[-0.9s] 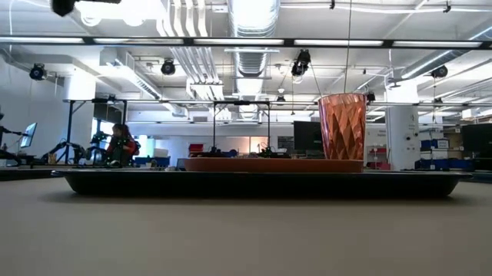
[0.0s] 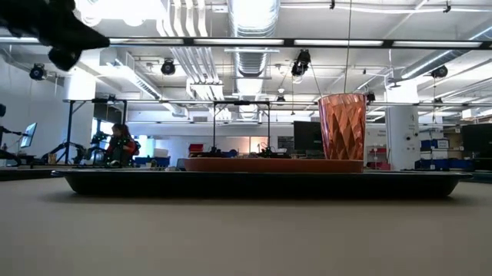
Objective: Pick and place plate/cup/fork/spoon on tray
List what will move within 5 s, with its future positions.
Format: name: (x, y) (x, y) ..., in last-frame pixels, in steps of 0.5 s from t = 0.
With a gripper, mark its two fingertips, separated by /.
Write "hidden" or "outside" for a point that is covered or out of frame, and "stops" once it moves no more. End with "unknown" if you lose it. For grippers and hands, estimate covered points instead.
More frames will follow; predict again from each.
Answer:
robot's left gripper: (112, 49)/(112, 49) (112, 25)/(112, 25) (106, 21)/(106, 21) (116, 40)/(116, 40) (121, 81)/(121, 81) (96, 41)/(96, 41) (106, 85)/(106, 85) (93, 73)/(93, 73) (86, 74)/(86, 74) (79, 73)/(79, 73) (118, 91)/(118, 91)
robot's right gripper: outside outside outside outside (430, 45)/(430, 46) (422, 51)/(422, 51) (424, 53)/(424, 53) (424, 52)/(424, 52) (411, 60)/(411, 60) (400, 79)/(399, 79) (399, 77)/(399, 77)

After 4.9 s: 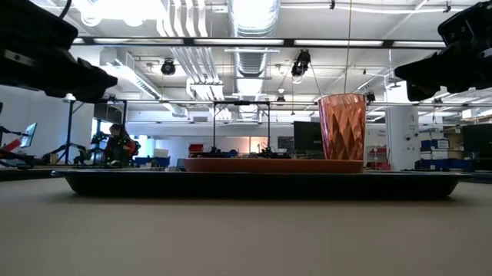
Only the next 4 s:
robot's left gripper: (113, 88)/(113, 88) (123, 92)/(123, 92) stops

